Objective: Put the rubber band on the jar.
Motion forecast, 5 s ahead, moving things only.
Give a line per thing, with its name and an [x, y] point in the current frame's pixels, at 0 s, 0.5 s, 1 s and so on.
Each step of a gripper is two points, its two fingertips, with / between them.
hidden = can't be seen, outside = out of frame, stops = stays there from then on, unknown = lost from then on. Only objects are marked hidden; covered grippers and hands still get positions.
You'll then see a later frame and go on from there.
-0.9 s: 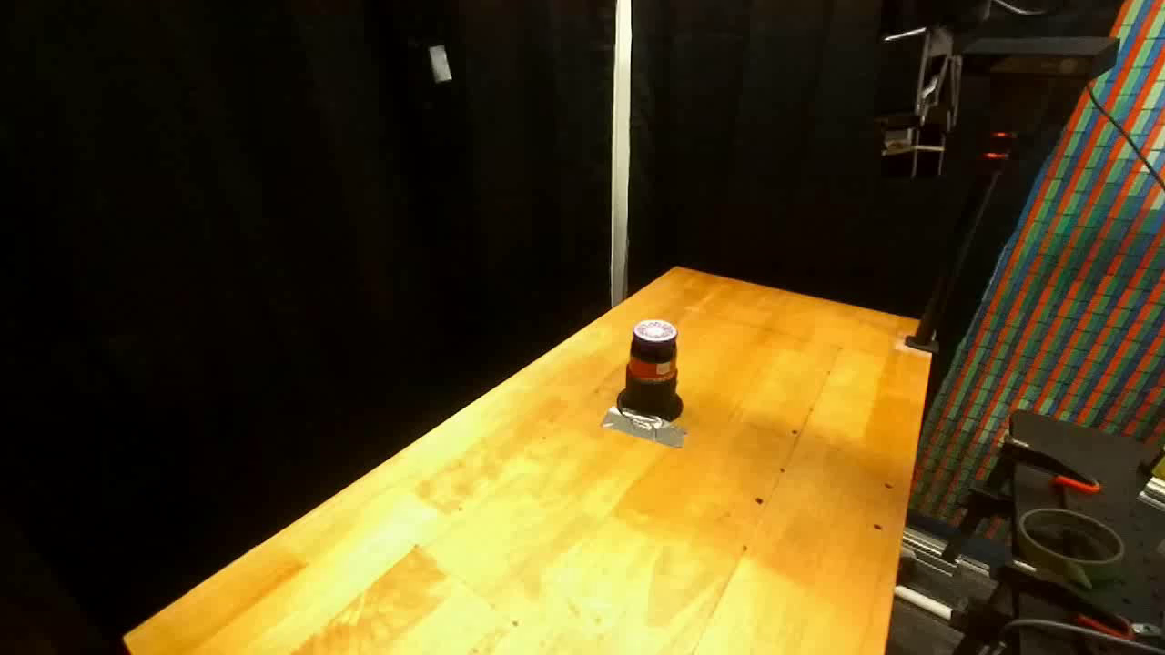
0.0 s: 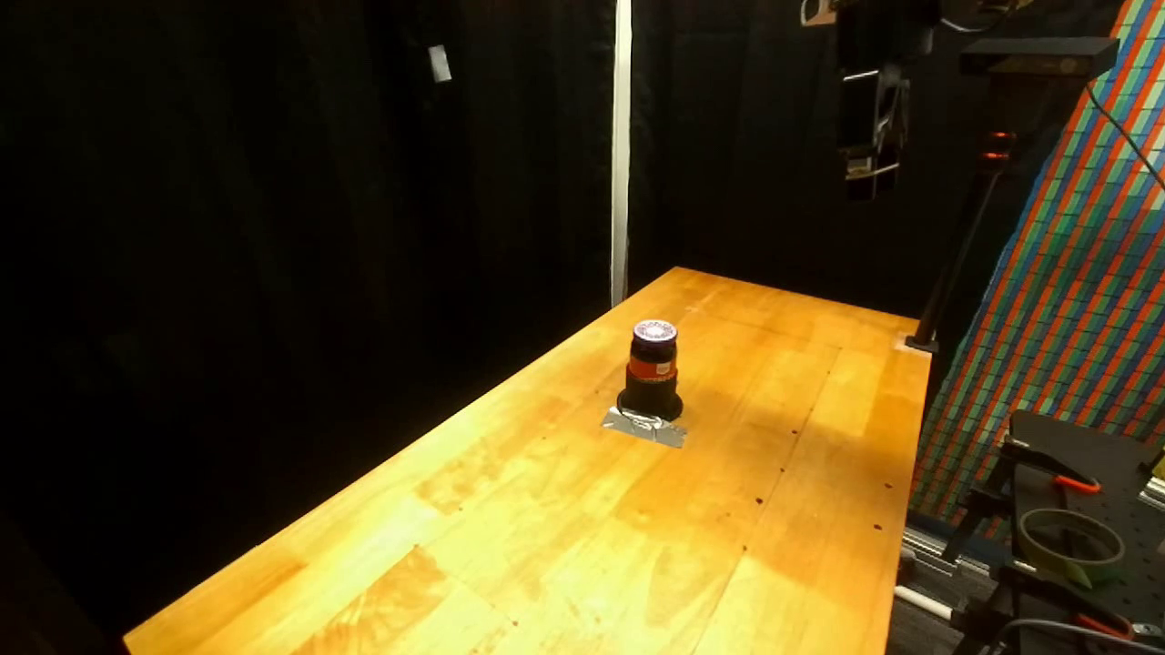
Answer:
thin white rubber band: [872, 171] [769, 207] [690, 245] [660, 281] [642, 309] [641, 323] [650, 329] [660, 330] [665, 333] stops
gripper: [880, 189]/[860, 199] [772, 209]/[758, 224] [702, 254]/[687, 270] [669, 292]/[652, 313] [650, 310]/[633, 331] [651, 325]/[633, 350] [664, 330]/[647, 355] [675, 327]/[659, 352] [687, 329]/[674, 354] [688, 336]/[676, 362] [694, 345]/[687, 367]

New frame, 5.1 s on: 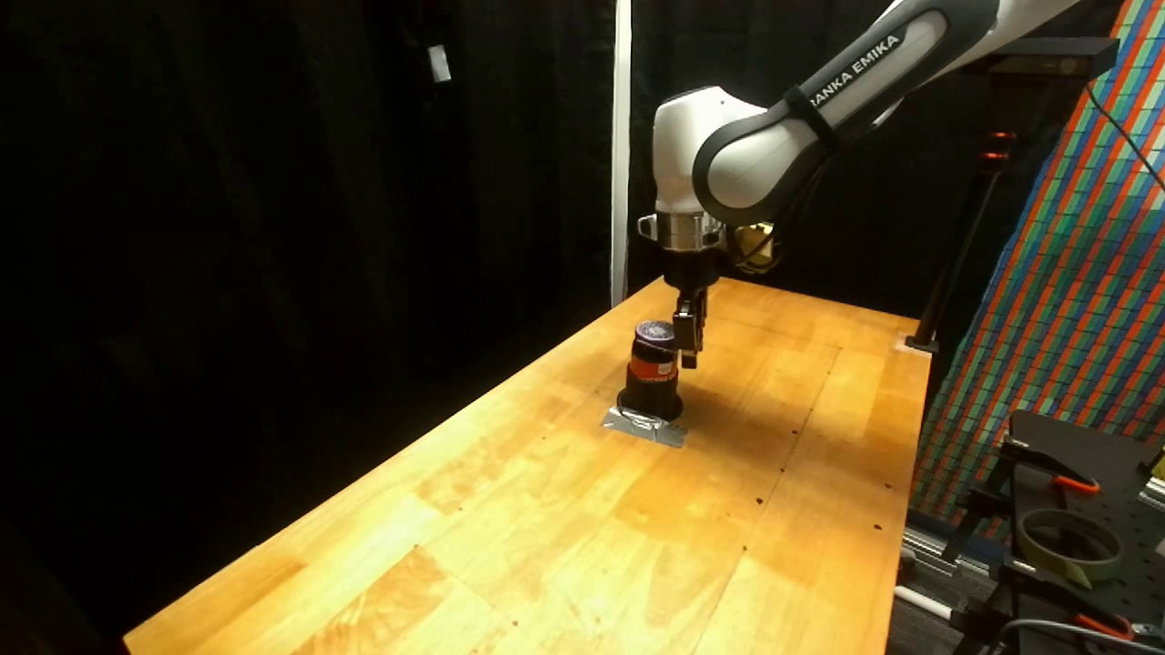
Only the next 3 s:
gripper: [696, 348]/[690, 366] [703, 357]/[702, 363] [708, 357]/[707, 365] [707, 310]/[706, 318] [719, 332]/[717, 340] [742, 353]/[739, 366] [798, 330]/[792, 364]

